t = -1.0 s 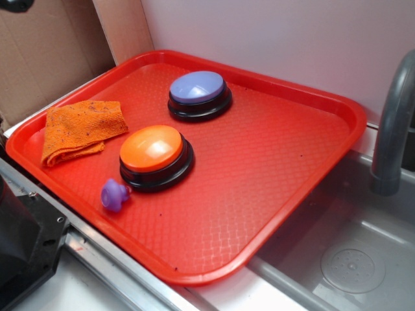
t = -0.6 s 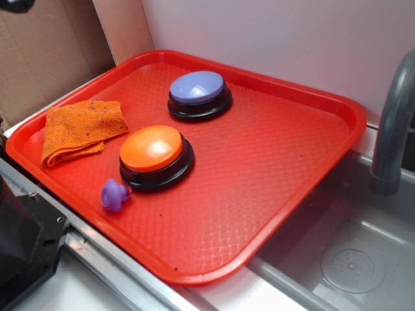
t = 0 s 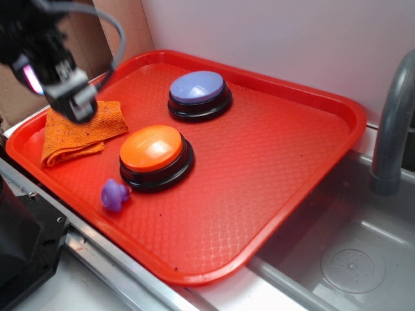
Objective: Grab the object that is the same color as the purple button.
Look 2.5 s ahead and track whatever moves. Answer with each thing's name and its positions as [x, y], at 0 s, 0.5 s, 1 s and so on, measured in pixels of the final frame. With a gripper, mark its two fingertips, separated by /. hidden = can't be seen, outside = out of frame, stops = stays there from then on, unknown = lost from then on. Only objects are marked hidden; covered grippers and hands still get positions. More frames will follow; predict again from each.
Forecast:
small purple rubber duck: [115, 195] [115, 195] [115, 195] [112, 193] [103, 183] [107, 111]
robot's right gripper: [43, 84]/[77, 105] [61, 142]/[104, 165] [91, 175]/[134, 192] [103, 182]/[142, 196] [102, 173]/[130, 183] [109, 80]/[138, 88]

